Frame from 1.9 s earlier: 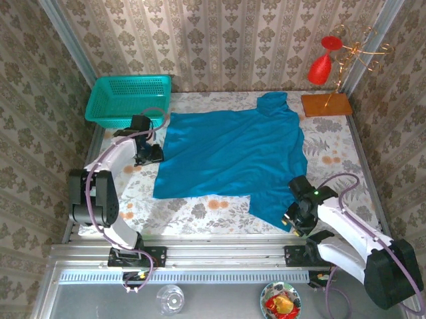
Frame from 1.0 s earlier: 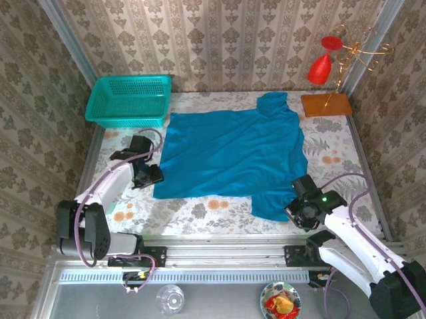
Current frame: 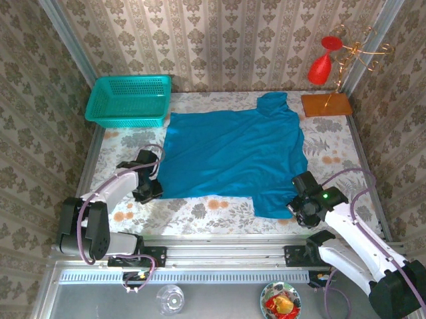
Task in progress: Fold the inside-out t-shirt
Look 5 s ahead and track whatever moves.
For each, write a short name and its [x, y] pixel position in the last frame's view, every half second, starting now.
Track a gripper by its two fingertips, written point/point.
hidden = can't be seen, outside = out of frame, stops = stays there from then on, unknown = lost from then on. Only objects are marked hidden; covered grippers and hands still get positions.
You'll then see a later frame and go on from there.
blue t-shirt: [238, 155] [238, 155] [241, 149] [251, 136] [258, 126] [263, 120] [261, 128] [256, 118] [254, 101] [253, 52] [240, 117]
robot's left gripper: [150, 199]/[156, 197] [152, 198]/[158, 196] [155, 196]/[155, 196] [149, 145]/[150, 145] [136, 87]/[136, 87] [141, 93]/[142, 93] [111, 91]/[111, 91] [123, 70]/[124, 70] [147, 50]/[147, 50] [137, 35]/[137, 35] [157, 139]/[157, 139]
robot's right gripper: [295, 214]/[295, 214] [295, 213]/[295, 213] [297, 209]/[298, 210] [334, 142]/[334, 142] [393, 70]/[394, 70] [420, 62]/[421, 63] outside outside [375, 27]/[376, 28] [379, 18]/[380, 19] [331, 138]/[331, 138]

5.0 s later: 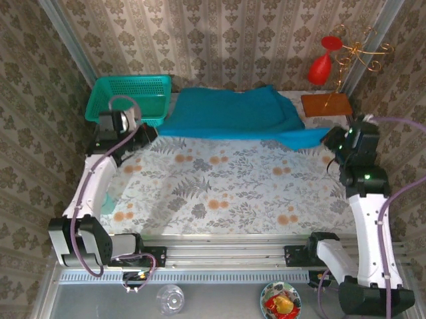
blue t-shirt: [240, 116] [238, 143] [237, 150] [236, 148] [235, 144] [235, 143] [235, 143] [235, 143] [235, 143] [235, 147] [234, 156]
robot's left gripper: [156, 132]/[156, 132] [153, 186]/[154, 185] [152, 188]/[152, 188] [154, 175]/[155, 175] [153, 165]/[154, 164] [148, 161]/[153, 158] [152, 184]/[156, 182] [153, 182]/[159, 179] [156, 180]/[157, 179] [153, 178]/[153, 178] [150, 198]/[150, 197]
robot's right gripper: [334, 130]/[335, 131] [313, 195]/[313, 195] [309, 200]/[309, 200] [305, 171]/[305, 171] [302, 153]/[302, 154] [296, 142]/[304, 148] [289, 166]/[299, 172] [295, 167]/[307, 174] [297, 174]/[308, 180] [301, 179]/[301, 179] [306, 193]/[310, 196]

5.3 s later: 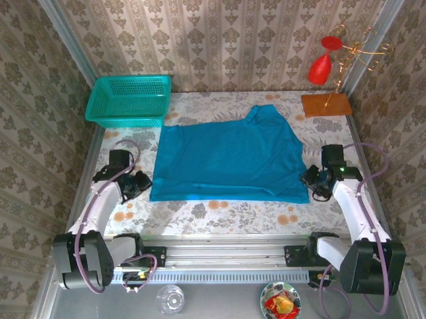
robot's left gripper: [145, 188]/[149, 185] [166, 183]/[171, 181] [173, 183]/[179, 181] [173, 182]/[179, 180] [199, 169]/[205, 169] [246, 163]/[251, 164] [258, 169]/[263, 170] [259, 171]/[263, 172] [260, 171]/[262, 172] [260, 171]/[264, 172] [265, 169]/[266, 169]
robot's right gripper: [304, 180]/[311, 186] [276, 183]/[285, 189] [268, 186]/[277, 194] [261, 163]/[268, 169] [284, 167]/[292, 173] [295, 168]/[300, 170] [296, 166]/[300, 167] [296, 168]/[297, 168] [296, 166]/[297, 166] stops

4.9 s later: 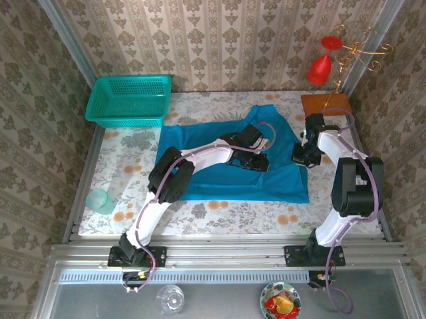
robot's left gripper: [264, 169]/[266, 169] [264, 167]/[265, 167] [264, 161]/[264, 161] [260, 160]/[260, 160] [254, 156]/[257, 157] [233, 156]/[237, 156] [189, 180]/[195, 180] [171, 190]/[176, 189] [170, 191]/[175, 190] [168, 195]/[174, 193] [168, 196]/[173, 194]
robot's right gripper: [298, 163]/[298, 163] [301, 158]/[302, 158] [301, 152]/[302, 152] [296, 146]/[297, 146] [297, 150]/[305, 152] [301, 176]/[310, 182] [291, 173]/[302, 183] [297, 175]/[306, 187] [309, 183]/[318, 196] [285, 182]/[296, 193] [297, 186]/[308, 198]

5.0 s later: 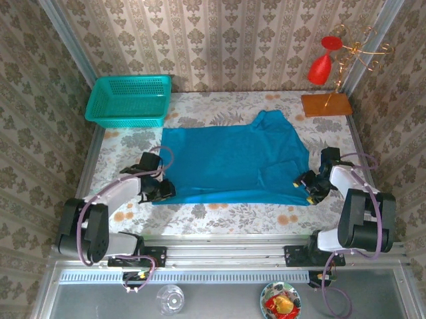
robot's left gripper: [168, 196]/[173, 194] [188, 173]/[194, 175] [207, 187]/[209, 191] [205, 191]/[205, 191] [205, 183]/[205, 184] [202, 184]/[202, 184] [188, 176]/[191, 181] [174, 175]/[178, 181] [169, 183]/[174, 188] [170, 186]/[171, 187] [167, 183]/[168, 184]
robot's right gripper: [297, 186]/[308, 198] [296, 174]/[308, 183] [294, 173]/[305, 182] [294, 173]/[306, 182] [288, 182]/[300, 192] [292, 189]/[304, 200] [285, 181]/[297, 190] [290, 183]/[301, 195] [293, 183]/[303, 194] stops

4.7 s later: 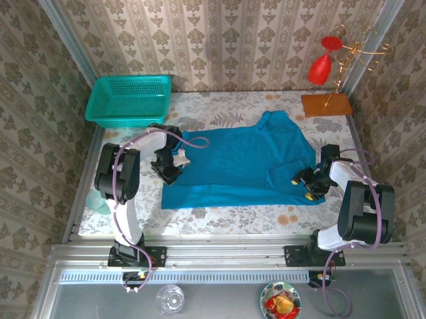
blue t-shirt: [246, 164] [246, 164] [246, 164] [246, 164] [246, 164] [246, 164] [246, 164] [245, 164] [242, 167] [240, 171] [239, 172]
robot's left gripper: [169, 184]/[169, 184] [164, 183]/[168, 185] [169, 171]/[173, 174] [183, 198]/[187, 198] [179, 202]/[182, 202] [178, 204]/[180, 204] [178, 197]/[180, 197] [173, 193]/[175, 192] [168, 195]/[169, 195] [165, 198]/[167, 197] [160, 198]/[163, 197]
robot's right gripper: [295, 184]/[306, 195] [296, 183]/[307, 194] [279, 167]/[288, 174] [265, 168]/[272, 170] [269, 171]/[270, 171] [271, 166]/[271, 166] [276, 163]/[289, 167] [296, 186]/[308, 195] [299, 191]/[309, 203] [300, 194]/[309, 207] [304, 183]/[313, 195]

